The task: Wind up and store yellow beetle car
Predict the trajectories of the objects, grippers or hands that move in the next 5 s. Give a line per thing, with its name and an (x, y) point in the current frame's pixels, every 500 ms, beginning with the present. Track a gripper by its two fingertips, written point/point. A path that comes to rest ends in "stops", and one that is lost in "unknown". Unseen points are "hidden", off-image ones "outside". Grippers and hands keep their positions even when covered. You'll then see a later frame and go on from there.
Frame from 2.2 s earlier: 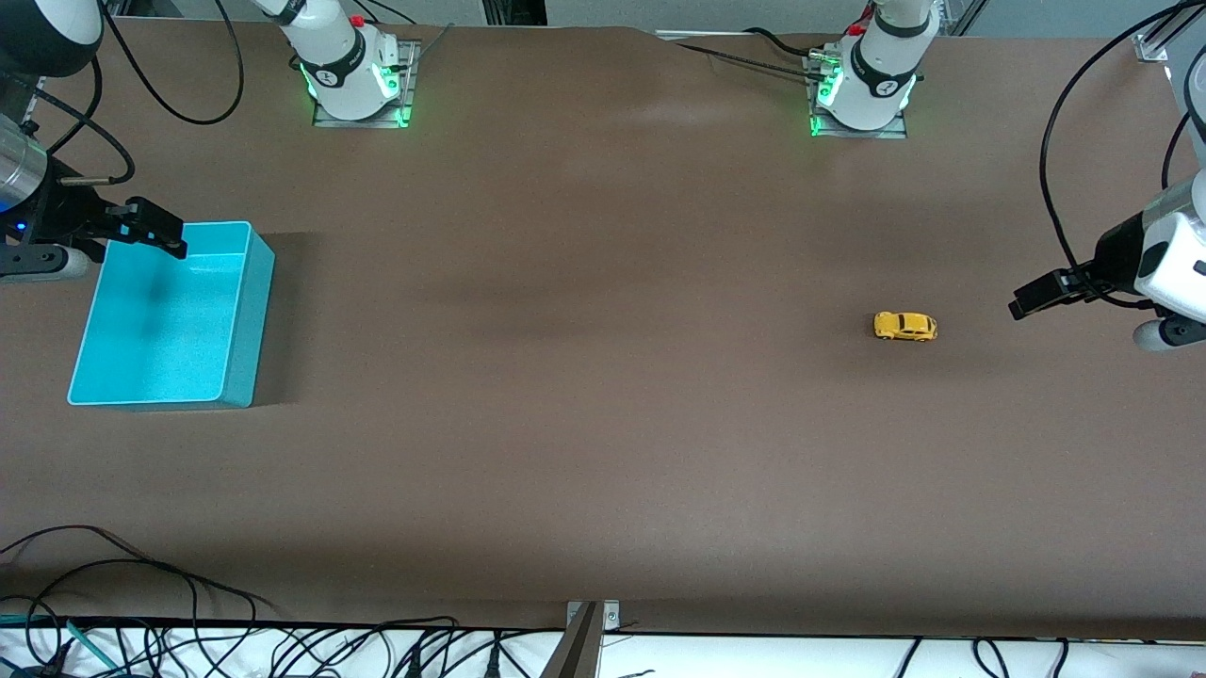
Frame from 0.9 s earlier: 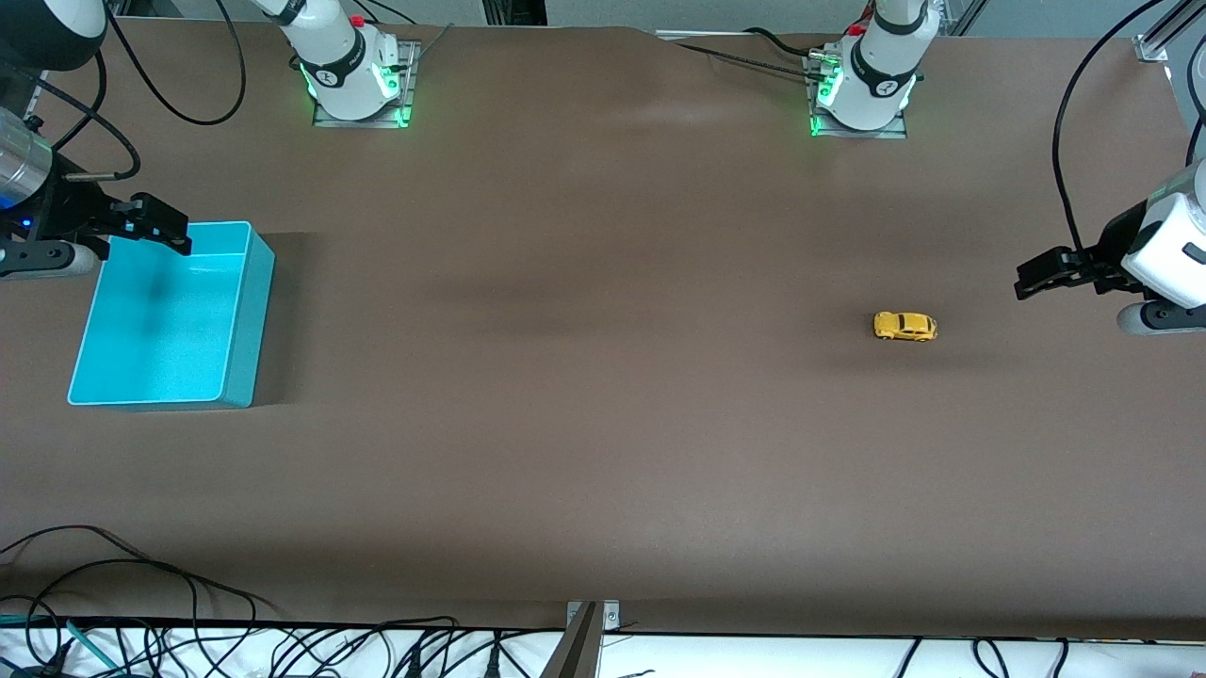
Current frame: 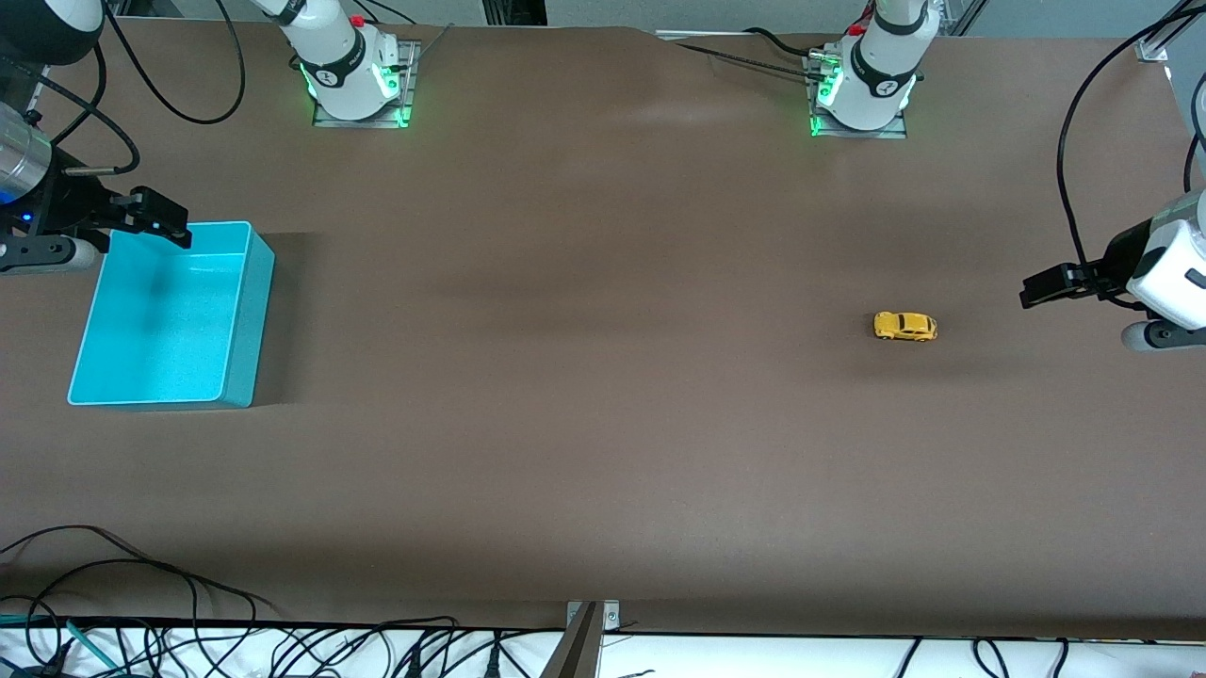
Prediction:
robot's left gripper: (1024, 300)/(1094, 293) (1027, 300)/(1096, 293) (1024, 300)/(1093, 293) (1023, 301)/(1092, 293) (1013, 310)/(1076, 290) (985, 344)/(1023, 297) (947, 364)/(953, 310) (935, 361)/(932, 310) (917, 350)/(908, 302) (908, 342)/(903, 297) (907, 343)/(903, 302)

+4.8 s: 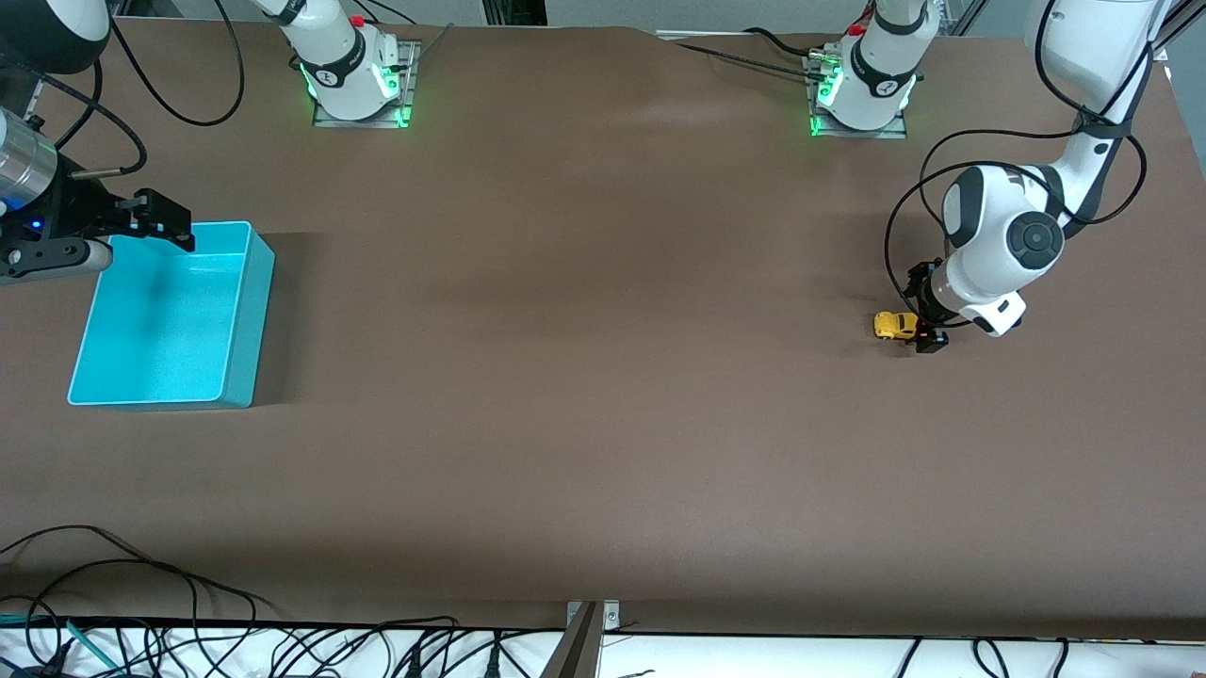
yellow beetle toy car: (904, 326) (903, 324) (895, 329) (845, 328) (824, 326) (828, 328) (863, 332) (898, 336) (933, 339) (963, 343) (936, 338)
robot's left gripper: (908, 344)/(903, 300) (905, 339)/(902, 307) (902, 339)/(900, 318) (843, 337)/(843, 316) (823, 337)/(823, 315) (825, 338)/(824, 316) (857, 342)/(856, 321) (905, 347)/(903, 326) (940, 351)/(938, 329) (967, 353)/(964, 332) (969, 364)/(965, 336)
robot's right gripper: (114, 256)/(188, 245) (114, 256)/(188, 245) (114, 256)/(189, 245) (114, 256)/(189, 245) (115, 255)/(190, 245) (121, 257)/(195, 246) (122, 257)/(196, 246) (135, 257)/(209, 244) stops

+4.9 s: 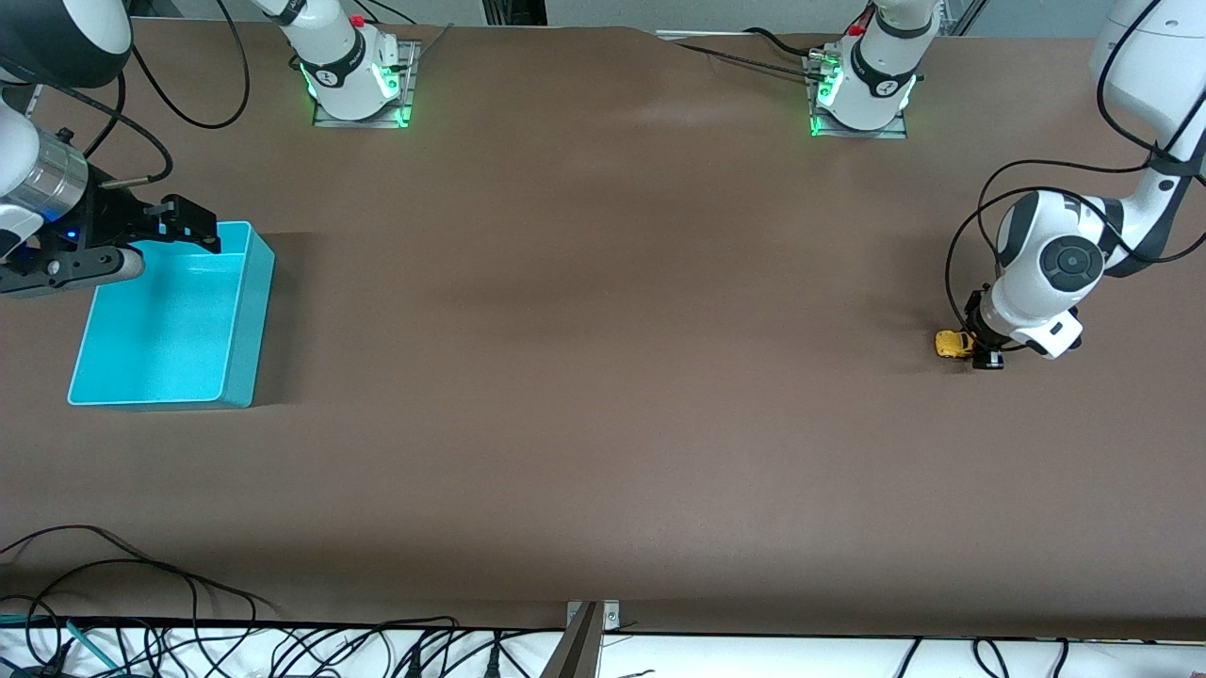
yellow beetle toy car: (965, 345) (773, 301) (580, 257) (325, 195) (108, 135) (45, 118) stops
robot's left gripper: (968, 360)/(964, 335) (975, 376)/(969, 340) (982, 381)/(981, 344) (1018, 398)/(1034, 352) (1026, 398)/(1069, 355) (1014, 398)/(1068, 367) (1006, 399)/(1062, 368) (1006, 398)/(1062, 367) stops

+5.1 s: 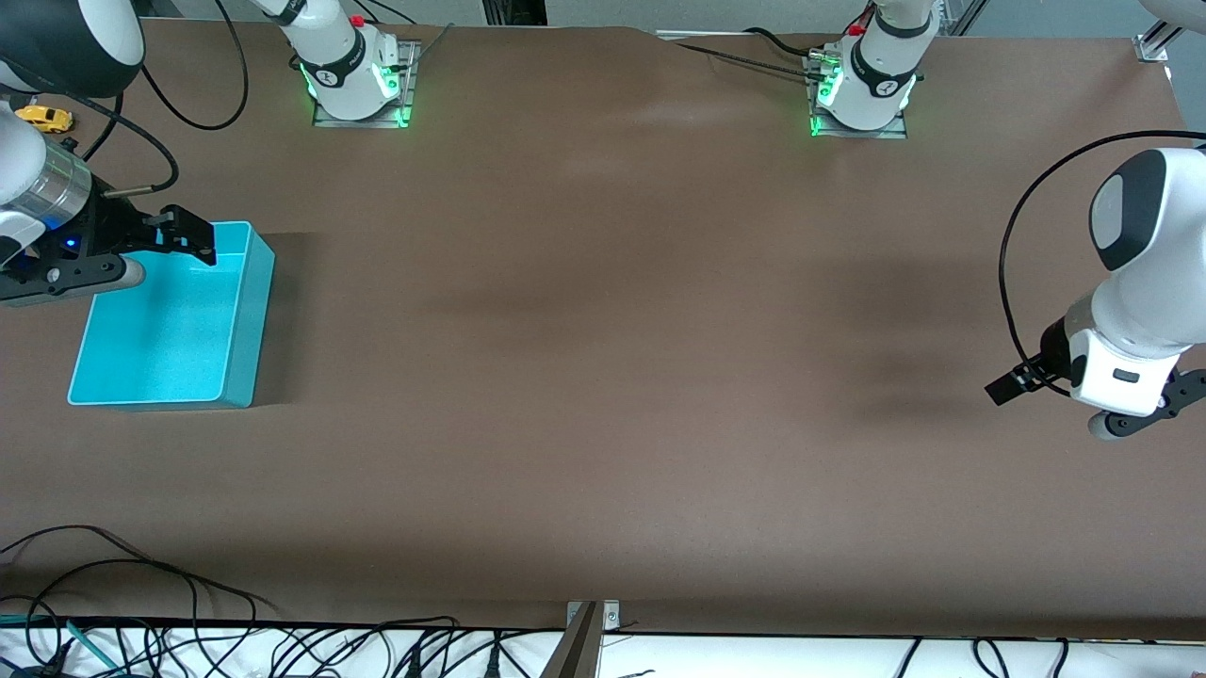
robot's left gripper: (994, 395)/(1051, 366) (972, 394)/(1029, 366) (946, 393)/(1005, 368) (932, 391)/(990, 368) (927, 390)/(985, 367) (907, 387)/(964, 365) (896, 386)/(954, 365) (889, 386)/(947, 365) stops
robot's right gripper: (136, 271)/(209, 259) (139, 274)/(212, 261) (156, 263)/(228, 248) (91, 224)/(177, 208) (13, 219)/(106, 211) outside/(81, 230) outside outside outside outside outside

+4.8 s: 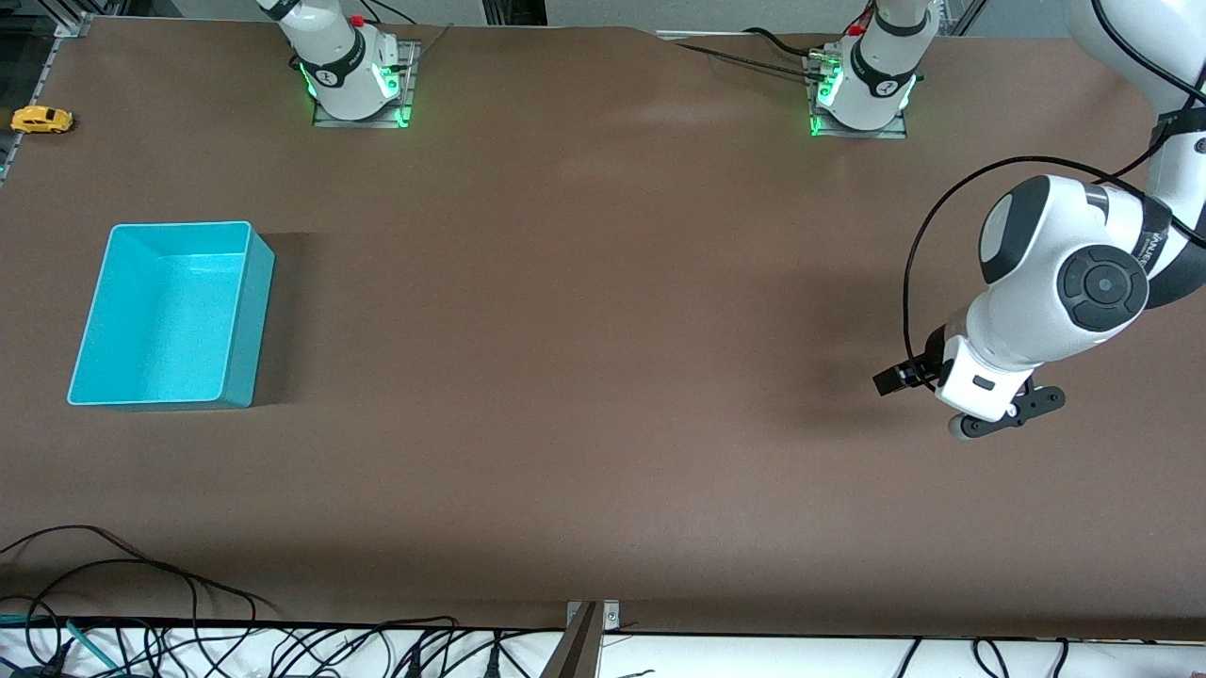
robot's right gripper: outside outside outside outside outside (1, 137)/(20, 96) (28, 138)/(46, 98) (20, 148)/(40, 110) (18, 144)/(40, 107) stops

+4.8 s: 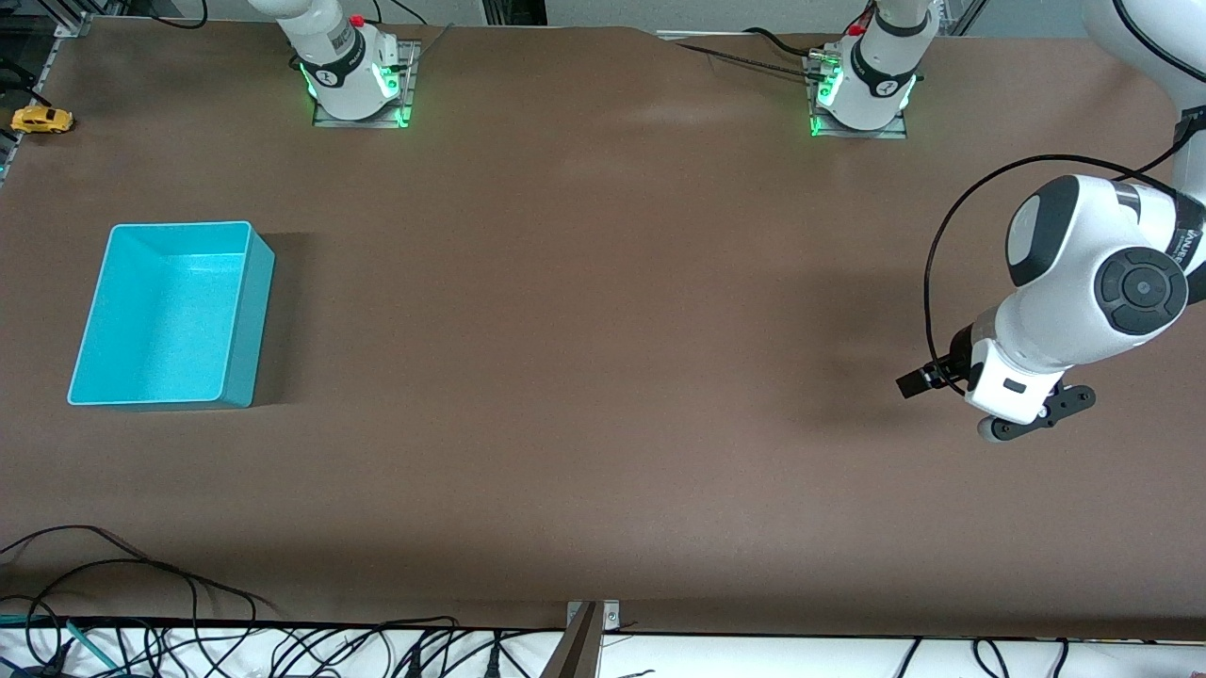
yellow beetle toy car: (43, 119) (39, 124) (35, 129) (28, 132) (11, 142) (2, 153) hidden hidden hidden hidden hidden
robot's right gripper: (18, 139)/(47, 107) (24, 136)/(46, 113) (32, 140)/(47, 124) (26, 142)/(41, 127) (5, 152)/(19, 135) outside outside outside outside (52, 396)/(78, 371) (101, 399)/(121, 371)

